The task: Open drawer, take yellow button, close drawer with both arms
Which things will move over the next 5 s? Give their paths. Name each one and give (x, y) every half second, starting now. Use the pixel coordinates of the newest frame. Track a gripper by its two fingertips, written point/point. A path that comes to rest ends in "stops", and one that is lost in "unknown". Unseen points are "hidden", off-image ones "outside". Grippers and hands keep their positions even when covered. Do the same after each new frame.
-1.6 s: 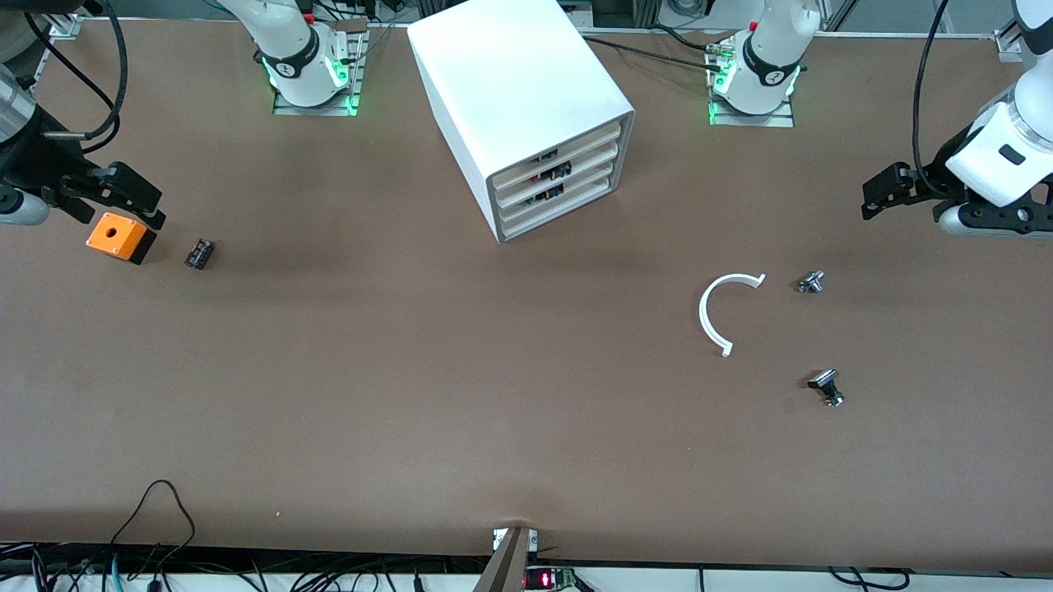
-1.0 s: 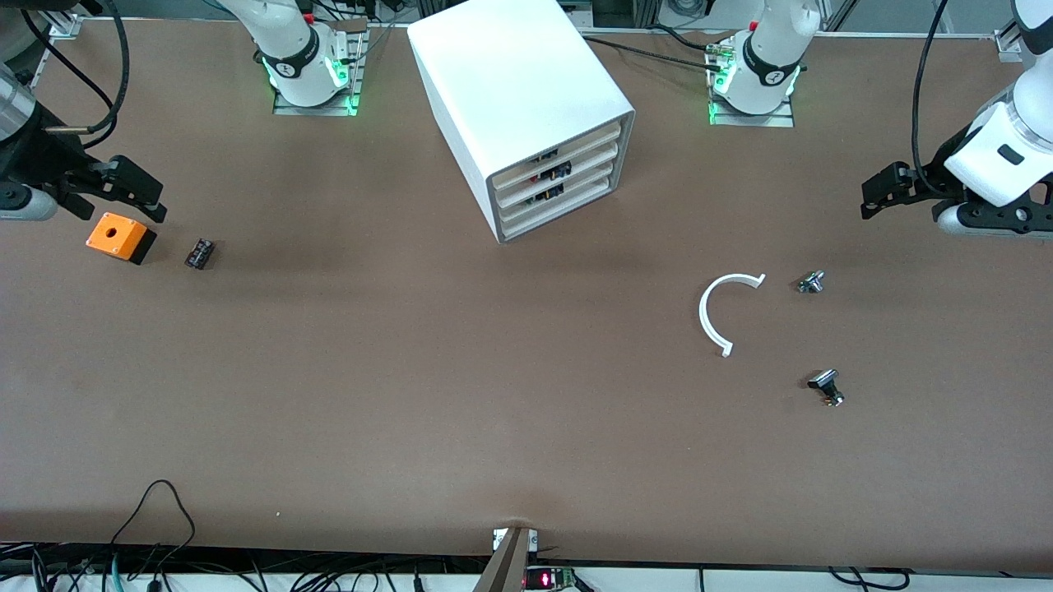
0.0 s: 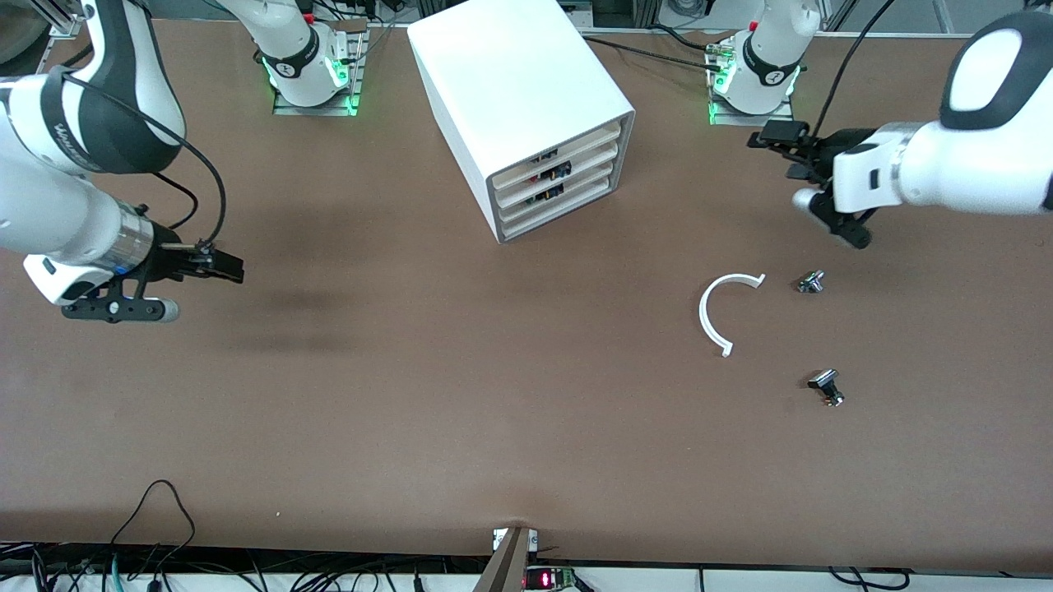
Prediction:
yellow push button: (540, 158) (540, 158) (540, 158) (540, 158) (540, 158) (540, 159) (544, 164) (552, 176) (577, 216) (591, 240) (589, 240)
white top drawer: (533, 115) (533, 115) (533, 115) (533, 115) (533, 115) (534, 116) (537, 122) (545, 135) (571, 173) (586, 196) (586, 196)
robot's left gripper: (751, 141)/(787, 169) (681, 154)/(699, 188) (633, 149)/(641, 170) (605, 155)/(607, 172) (583, 147)/(586, 161) (568, 140)/(571, 153) (563, 142)/(564, 144) (582, 169)/(583, 172) (612, 212)/(612, 214) (621, 227)/(622, 236) (648, 229)/(660, 254)
robot's right gripper: (182, 276)/(237, 277) (236, 288)/(286, 297) (287, 285)/(333, 302) (322, 283)/(365, 305) (355, 280)/(396, 307) (400, 278)/(437, 312) (428, 278)/(461, 316) (451, 271)/(484, 312) (499, 251)/(528, 293) (556, 207)/(585, 248) (581, 210)/(607, 250)

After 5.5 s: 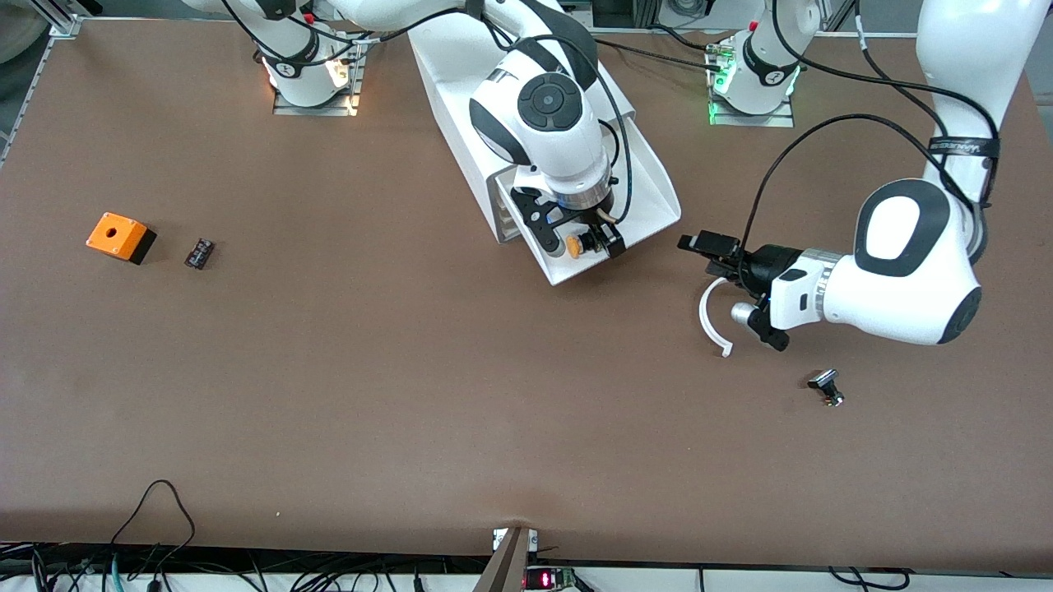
yellow push button: (589, 240) (560, 246) (532, 253) (464, 274) (345, 318) (288, 345) (258, 350) (250, 352) (258, 353) stops
white top drawer: (586, 196) (586, 196) (586, 196) (586, 196) (586, 196) (586, 195) (569, 169) (552, 143) (541, 127) (535, 119) (533, 115)
robot's left gripper: (681, 242)/(707, 265) (727, 248)/(767, 271) (775, 255)/(829, 281) (743, 297)/(799, 300) (632, 306)/(680, 292) (593, 278)/(637, 260) (575, 239)/(619, 221) (557, 213)/(600, 196) (544, 194)/(586, 176) (538, 185)/(581, 168) (538, 179)/(581, 163)
robot's right gripper: (590, 217)/(612, 251) (598, 227)/(609, 243) (577, 230)/(589, 248) (472, 251)/(491, 265) (342, 293)/(365, 299) (284, 325)/(304, 328) (252, 334)/(270, 335) (244, 338)/(262, 338) (237, 344)/(271, 344) (239, 350)/(279, 351) (228, 347)/(272, 349)

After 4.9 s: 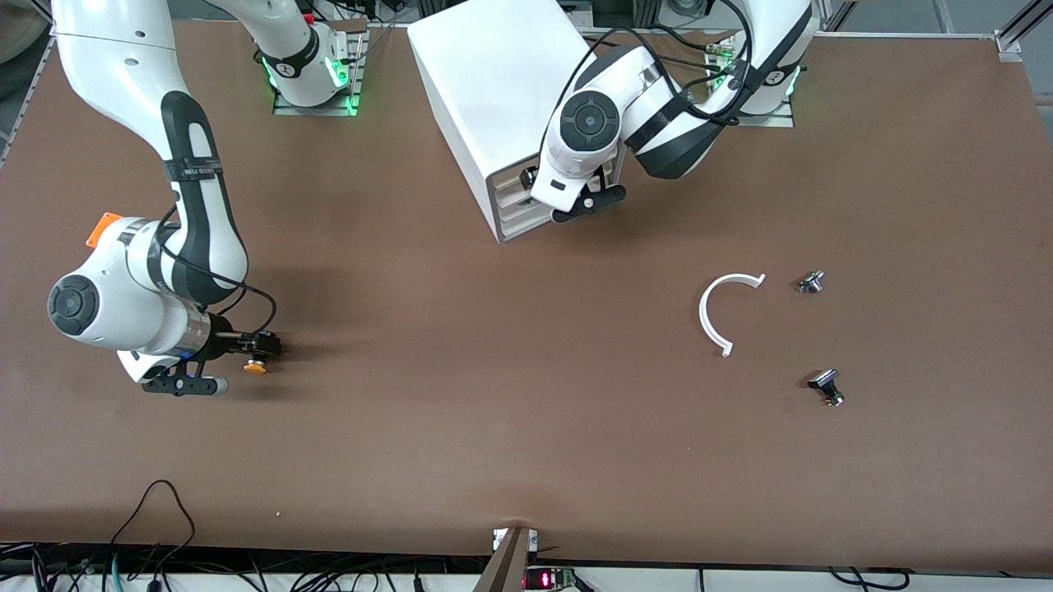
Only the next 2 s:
robot's left gripper: (537, 180)/(580, 164) (553, 190)/(599, 175) (644, 231)/(699, 221) (773, 233)/(838, 237) (875, 233)/(946, 244)
robot's right gripper: (233, 348)/(275, 350) (205, 340)/(253, 342) (162, 301)/(219, 299) (142, 267)/(201, 271) (100, 217)/(164, 223)

